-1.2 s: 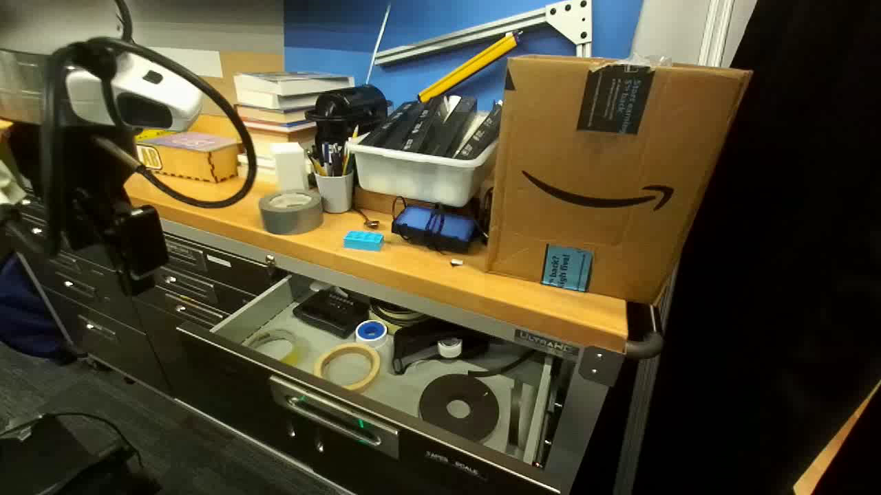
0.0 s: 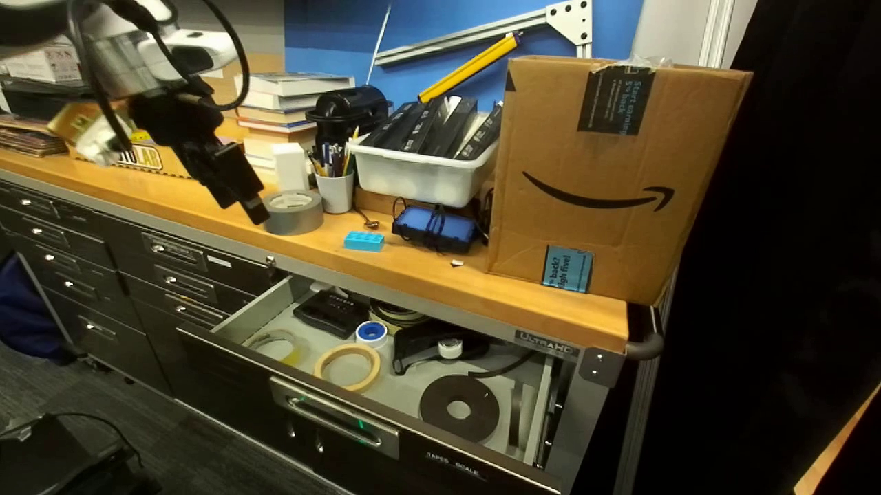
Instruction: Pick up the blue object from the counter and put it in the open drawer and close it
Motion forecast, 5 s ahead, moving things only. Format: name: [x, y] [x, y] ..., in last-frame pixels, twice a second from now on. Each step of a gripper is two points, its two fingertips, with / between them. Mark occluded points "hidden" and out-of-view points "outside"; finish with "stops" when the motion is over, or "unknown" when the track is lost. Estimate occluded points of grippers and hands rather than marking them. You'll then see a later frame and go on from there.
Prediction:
blue toy brick: [363, 241] [363, 241] [363, 241] [363, 241] [364, 242] [365, 245] [357, 268] [351, 313] [348, 367] [342, 374] [332, 386]
black drawer with silver handle: [381, 381] [381, 381] [381, 381] [381, 381] [381, 381] [381, 381] [381, 381] [381, 381] [381, 381] [375, 389] [366, 400]
gripper: [261, 218]/[229, 205] [320, 243]/[298, 228] [336, 245]/[320, 227] [343, 246]/[329, 226] [361, 243]/[352, 221] [373, 253]/[369, 239] [370, 267]/[368, 258] [345, 335]/[343, 319] [326, 366]/[316, 331] [289, 420]/[265, 390] [264, 444]/[217, 414]

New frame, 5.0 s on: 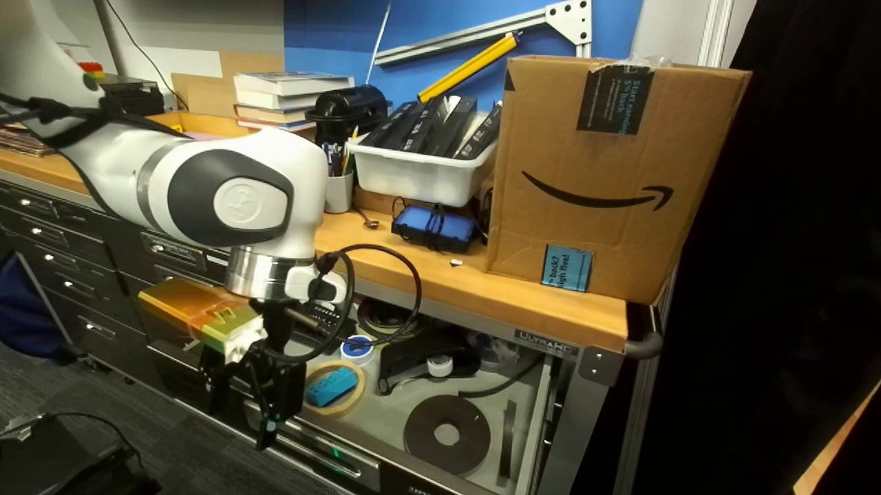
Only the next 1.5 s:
blue toy brick: [332, 386] [330, 387] [366, 342] hidden
black drawer with silver handle: [366, 400] [365, 401] [402, 371] [425, 349]
gripper: [264, 444]/[217, 414] [255, 456]/[212, 424] [282, 387]/[258, 355] [294, 333]/[282, 300]

